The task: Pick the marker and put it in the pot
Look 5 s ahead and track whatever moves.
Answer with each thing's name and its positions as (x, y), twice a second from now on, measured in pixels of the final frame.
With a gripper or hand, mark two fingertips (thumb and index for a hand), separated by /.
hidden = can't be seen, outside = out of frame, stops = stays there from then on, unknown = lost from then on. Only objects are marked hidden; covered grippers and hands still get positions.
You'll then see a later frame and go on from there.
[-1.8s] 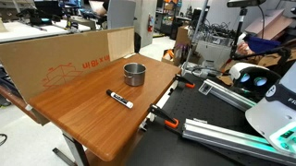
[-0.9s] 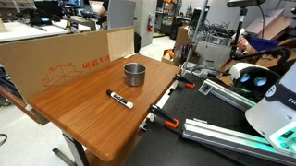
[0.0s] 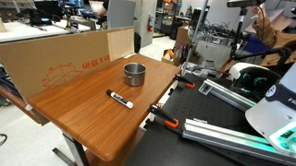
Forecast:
operator's hand: (256, 8)/(251, 9) (255, 12)/(249, 13) (254, 21)/(248, 22) (254, 31)/(247, 32) (257, 40)/(251, 41) (254, 47)/(248, 49) (254, 53)/(247, 56) (257, 58)/(251, 60) (258, 60)/(252, 63) (257, 60)/(252, 63) (256, 58)/(250, 60)
gripper: outside outside (209, 4)/outside (191, 29)/(190, 29) (174, 55)/(168, 60) (164, 73)/(155, 82) (146, 80)/(132, 90) (139, 93)/(123, 105) (136, 97)/(120, 112) (134, 101)/(125, 110) (133, 102)/(129, 106)

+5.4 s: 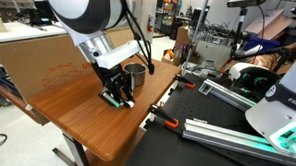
black and white marker: (120, 99) (118, 93) (133, 77) (149, 59) (155, 48) (154, 45) (148, 48) (144, 53) (141, 61) (138, 69) (136, 73)
operator's hand: (255, 56)/(247, 58) (252, 45)/(245, 46) (253, 36)/(246, 38) (248, 37)/(242, 39) (244, 42)/(239, 44) (243, 48)/(238, 50) (245, 55)/(240, 57) (247, 60)/(242, 61) stops
gripper: (132, 102)/(128, 107) (130, 97)/(126, 101) (149, 80)/(146, 84) (169, 59)/(167, 61) (173, 51)/(172, 50) (173, 46)/(171, 45) (166, 48)/(163, 46) (155, 54)/(151, 53) (151, 65)/(147, 65) (149, 68)/(144, 68) (151, 66)/(139, 66)

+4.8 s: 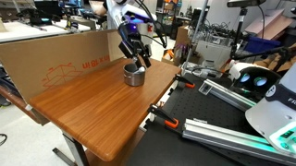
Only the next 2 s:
operator's hand: (248, 62)/(243, 64) (247, 60)/(242, 62) (242, 50)/(237, 52) (249, 34)/(241, 37) (250, 31)/(242, 33)
gripper: (149, 66)/(141, 67) (152, 64)/(135, 64) (151, 60)/(134, 60) (151, 44)/(136, 41) (154, 34)/(139, 30)

